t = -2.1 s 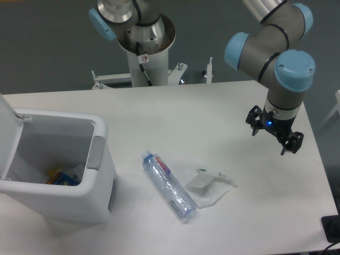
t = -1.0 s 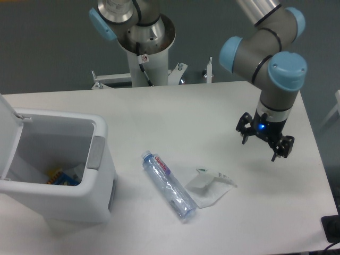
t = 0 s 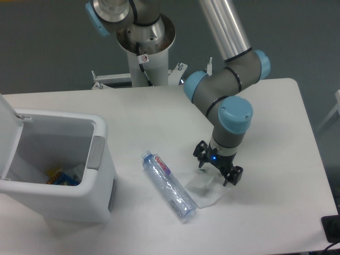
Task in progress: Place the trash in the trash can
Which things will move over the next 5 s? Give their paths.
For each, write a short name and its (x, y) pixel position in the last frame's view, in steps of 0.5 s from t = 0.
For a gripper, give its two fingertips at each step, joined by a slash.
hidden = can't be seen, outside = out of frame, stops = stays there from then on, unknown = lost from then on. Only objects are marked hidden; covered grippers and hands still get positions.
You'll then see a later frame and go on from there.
white plastic wrapper: (210, 188) (210, 189) (217, 187) (222, 191) (221, 202) (204, 196) (149, 173) (100, 158) (79, 171) (72, 175) (72, 175)
gripper: (224, 183)/(201, 166) (205, 180)/(203, 178) (207, 179)/(207, 179) (216, 178)/(216, 178) (214, 193)/(214, 193) (192, 183)/(192, 183) (145, 164)/(145, 164) (66, 128)/(66, 128) (67, 144)/(33, 121) (85, 151)/(47, 128) (204, 179)/(163, 167)

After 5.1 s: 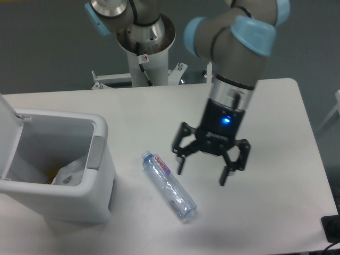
clear plastic bottle: (169, 186) (169, 186) (169, 186) (169, 186) (171, 184) (175, 181) (180, 188) (174, 192) (133, 182) (59, 161) (71, 153)
gripper: (213, 182)/(173, 171) (232, 190)/(199, 186) (213, 194)/(183, 194) (198, 196)/(170, 200) (190, 198)/(169, 201) (186, 198)/(172, 201) (195, 207)/(179, 209) (191, 210)/(171, 209) (161, 192)/(134, 185) (65, 163)/(37, 149) (54, 181)/(11, 154)

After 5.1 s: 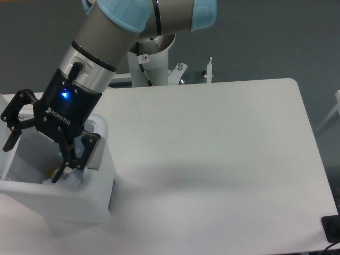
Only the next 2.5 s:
gripper: (54, 181)/(9, 153) (123, 203)/(79, 182) (251, 202)/(211, 194) (276, 182)/(239, 175) (279, 154)/(250, 139) (281, 146)/(256, 127)

